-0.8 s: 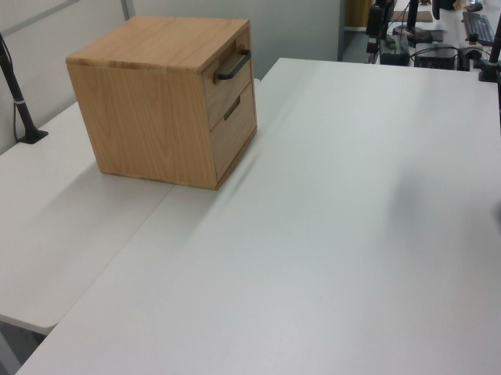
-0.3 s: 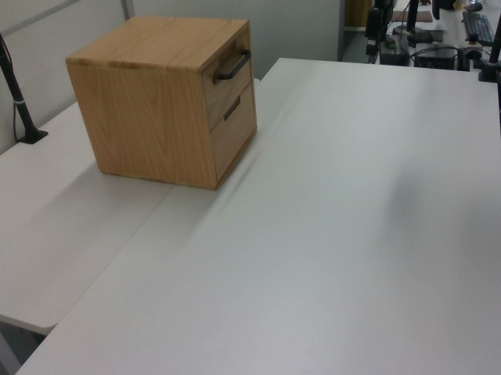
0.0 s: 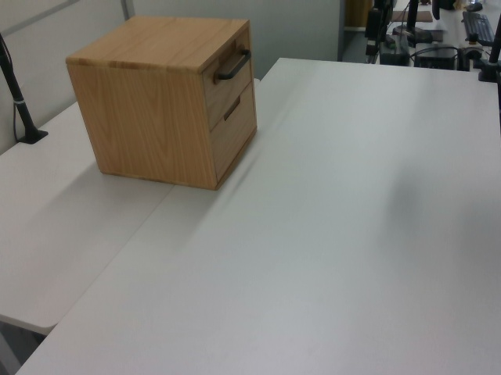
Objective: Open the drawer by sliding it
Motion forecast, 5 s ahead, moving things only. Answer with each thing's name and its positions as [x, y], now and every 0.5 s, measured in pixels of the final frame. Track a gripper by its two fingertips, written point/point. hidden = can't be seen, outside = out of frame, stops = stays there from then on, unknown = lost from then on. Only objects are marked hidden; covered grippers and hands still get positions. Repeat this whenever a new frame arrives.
wooden drawer with black handle: [193, 76] [193, 76] [193, 76] [193, 76] [193, 76] [193, 76] [193, 76] [193, 76] [193, 76] [198, 76] [214, 78]
gripper: [380, 42]/[370, 55] [379, 43]/[370, 56] [382, 38]/[372, 50] [370, 44]/[340, 48] [312, 63]/[280, 48] [269, 43]/[255, 31] [254, 67]/[244, 58] [246, 73]/[236, 64] [240, 70]/[236, 65] [245, 70]/[240, 66] [264, 72]/[259, 68]

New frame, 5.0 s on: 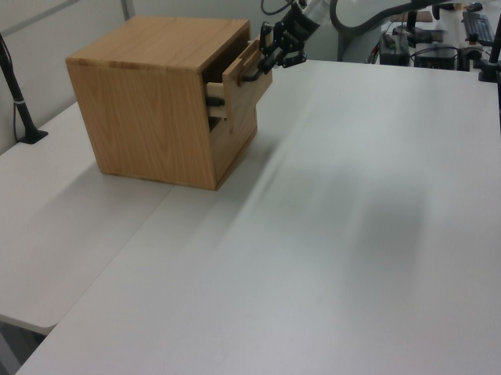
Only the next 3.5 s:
wooden drawer with black handle: [214, 78] [228, 81] [247, 84] [263, 85] [267, 85] stops
gripper: [264, 72]/[258, 68] [280, 75]/[274, 72] [307, 78]/[300, 76] [326, 79]/[319, 78] [332, 73]/[317, 71] [356, 49]/[323, 45] [377, 40]/[347, 42] [381, 35]/[365, 49]

